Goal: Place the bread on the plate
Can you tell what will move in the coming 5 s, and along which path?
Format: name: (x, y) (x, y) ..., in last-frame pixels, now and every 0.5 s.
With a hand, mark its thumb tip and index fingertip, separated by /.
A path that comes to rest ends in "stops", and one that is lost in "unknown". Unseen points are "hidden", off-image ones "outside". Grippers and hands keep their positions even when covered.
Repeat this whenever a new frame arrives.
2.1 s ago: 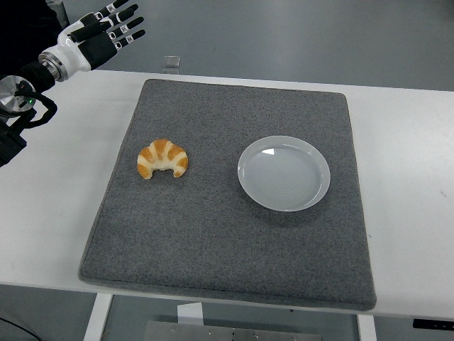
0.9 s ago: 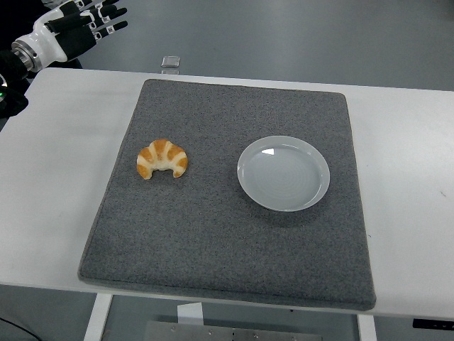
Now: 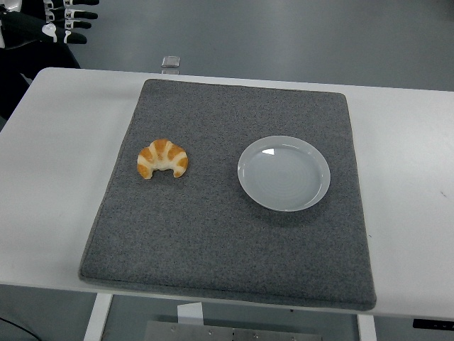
croissant bread: (162, 158) (162, 158) (162, 158) (162, 158) (162, 158) (162, 158) (162, 158) (162, 157) (159, 153) (146, 98) (155, 48)
black and white robot hand: (86, 40)/(98, 1) (103, 97)/(126, 44) (127, 129)/(147, 74) (147, 155)/(172, 105) (157, 167)/(184, 120) (161, 173)/(187, 129) (163, 176)/(187, 136) (163, 172)/(183, 144) (160, 167)/(179, 144) (148, 113)/(167, 90) (157, 64)/(178, 40)

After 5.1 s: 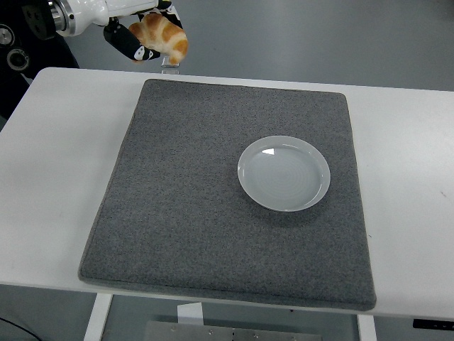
croissant bread: (158, 38) (233, 48) (262, 84) (269, 125) (269, 154) (275, 164) (280, 166) (282, 170) stops
black and white robot hand: (160, 55)/(182, 30) (232, 65)/(260, 41) (260, 100)/(289, 77) (265, 137)/(293, 119) (266, 165)/(290, 148) (273, 173)/(295, 156) (277, 176)/(302, 156) (277, 185)/(309, 157) (282, 186)/(322, 140) (283, 135)/(313, 78) (227, 62)/(240, 11)

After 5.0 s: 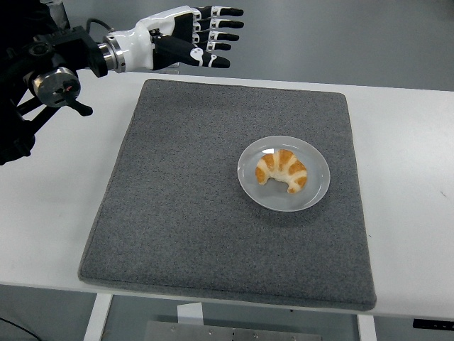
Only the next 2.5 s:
black and white robot hand: (229, 64)/(243, 12) (158, 27)/(169, 1) (134, 18)/(142, 0) (129, 19)/(134, 2) (131, 21)/(136, 5) (132, 22)/(137, 6)

